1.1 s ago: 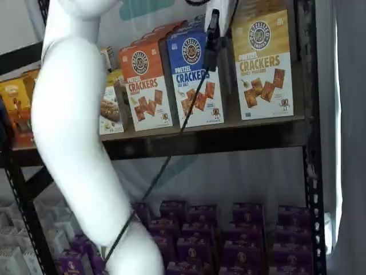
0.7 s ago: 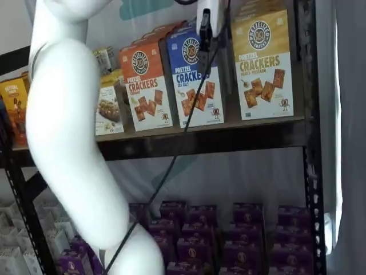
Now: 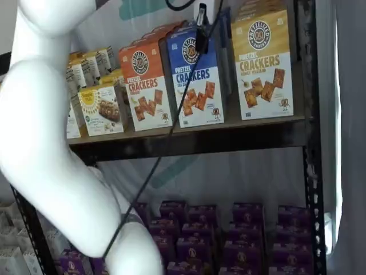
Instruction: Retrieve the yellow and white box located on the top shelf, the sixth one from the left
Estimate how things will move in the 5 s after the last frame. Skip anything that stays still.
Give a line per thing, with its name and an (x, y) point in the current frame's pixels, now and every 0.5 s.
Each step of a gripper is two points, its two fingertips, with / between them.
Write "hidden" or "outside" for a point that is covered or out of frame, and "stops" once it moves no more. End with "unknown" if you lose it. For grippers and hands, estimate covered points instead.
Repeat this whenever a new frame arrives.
robot gripper: (201, 53)/(212, 47) (217, 36)/(226, 33) (235, 34)/(242, 31) (239, 37)/(246, 34) (243, 41)/(249, 37) (248, 45)/(253, 40) (247, 46)/(252, 41) stops

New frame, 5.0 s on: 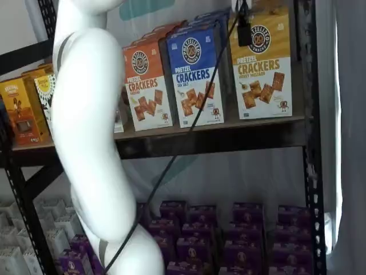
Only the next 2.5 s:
yellow and white cracker box: (262, 67) (257, 70) (249, 78) (232, 89) (217, 99) (205, 108)
robot gripper: (245, 45)/(250, 42) (240, 47)/(246, 44) (230, 53)/(237, 49) (212, 65)/(220, 60) (197, 74)/(206, 68) (185, 83)/(196, 77)

